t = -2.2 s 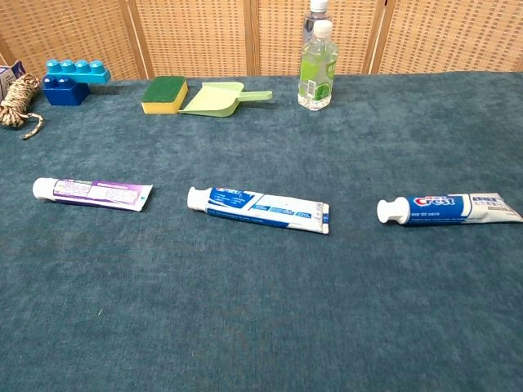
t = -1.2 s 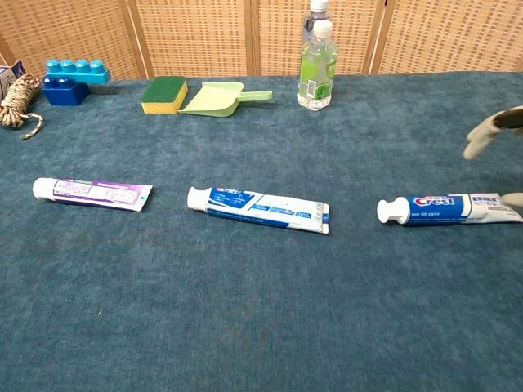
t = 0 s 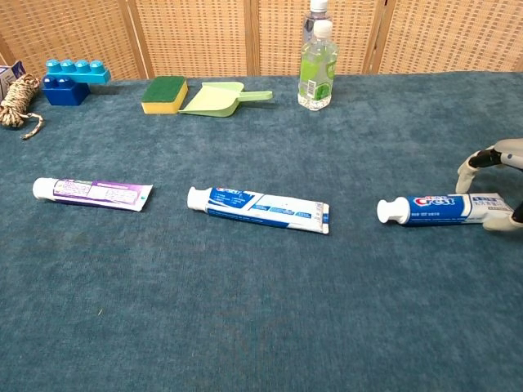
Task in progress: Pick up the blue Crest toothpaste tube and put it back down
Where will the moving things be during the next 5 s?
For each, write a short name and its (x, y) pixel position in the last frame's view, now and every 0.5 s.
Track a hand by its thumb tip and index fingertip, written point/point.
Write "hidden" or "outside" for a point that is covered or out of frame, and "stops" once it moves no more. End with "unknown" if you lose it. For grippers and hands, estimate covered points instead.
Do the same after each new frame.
blue Crest toothpaste tube: (448, 209) (439, 211) (432, 206) (431, 200) (426, 189) (430, 183) (433, 153) (430, 134) (415, 127) (394, 132) (372, 136)
left robot hand: outside outside outside outside outside outside outside (0, 102)/(29, 46) (66, 115)/(111, 55) (130, 127)/(183, 66) (154, 137)/(209, 75)
right robot hand: (485, 225)/(460, 191) (469, 223)/(453, 194) (457, 216)/(448, 190) (451, 208)/(446, 183) (448, 190)/(440, 171) (457, 181)/(447, 166) (470, 150)/(459, 140) (480, 131)/(465, 120) (466, 124)/(449, 114) (440, 128)/(426, 118) (414, 130)/(406, 122)

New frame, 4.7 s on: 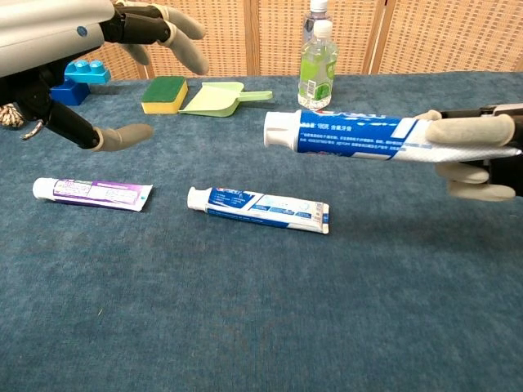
blue Crest toothpaste tube: (384, 136) (364, 136) (352, 132) (339, 129) (328, 128) (322, 128) (323, 133) (322, 133) (317, 129) (318, 135) (314, 135)
left robot hand: (150, 131)/(203, 70) (158, 140)/(212, 78) (173, 145)/(227, 85) (189, 144)/(244, 82) (197, 144)/(249, 87) (197, 145)/(249, 88) (195, 144)/(244, 91) (194, 148)/(241, 98) (197, 148)/(243, 98) (195, 150)/(236, 105) (204, 150)/(241, 110)
right robot hand: (428, 131)/(416, 122) (405, 130)/(400, 122) (396, 124)/(393, 122) (386, 120)/(384, 121) (376, 119)/(375, 121) (370, 119)/(369, 121) (368, 123)/(369, 124) (367, 123)/(368, 125) (363, 119)/(364, 121) (361, 123)/(363, 126) (358, 124)/(361, 126)

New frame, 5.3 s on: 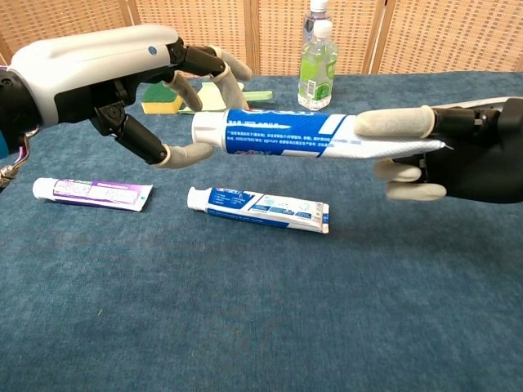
blue Crest toothpaste tube: (312, 135) (315, 130) (317, 133) (325, 146) (328, 141) (323, 125) (310, 116) (305, 117) (312, 119) (323, 122) (324, 135)
left robot hand: (210, 149)/(244, 113) (209, 137)/(239, 107) (208, 134)/(235, 102) (191, 105)/(236, 118) (186, 112)/(231, 110) (188, 126)/(234, 97) (195, 128)/(241, 92) (200, 124)/(241, 92) (194, 110)/(236, 91) (186, 92)/(231, 90) (177, 87)/(231, 100)
right robot hand: (356, 124)/(360, 127) (362, 122)/(364, 126) (364, 130)/(366, 134) (367, 134)/(369, 138) (368, 129)/(371, 132) (364, 114)/(366, 121) (355, 107)/(356, 115) (352, 109)/(353, 117) (357, 113)/(359, 121) (364, 117)/(366, 124) (361, 127)/(364, 134)

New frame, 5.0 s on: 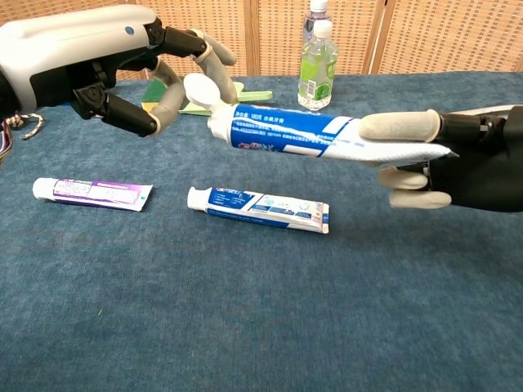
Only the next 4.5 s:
blue Crest toothpaste tube: (324, 135) (322, 146) (364, 132) (411, 132) (428, 159) (428, 166) (415, 202) stops
left robot hand: (177, 87)/(231, 100) (181, 91)/(236, 71) (119, 31)/(159, 0) outside outside outside outside outside outside outside
right robot hand: (361, 127)/(364, 134) (359, 139)/(363, 140) (395, 123)/(397, 122) (435, 124)/(431, 115) (458, 148)/(451, 133) (469, 127)/(460, 121) (487, 104)/(471, 92) (508, 103)/(497, 65) outside outside

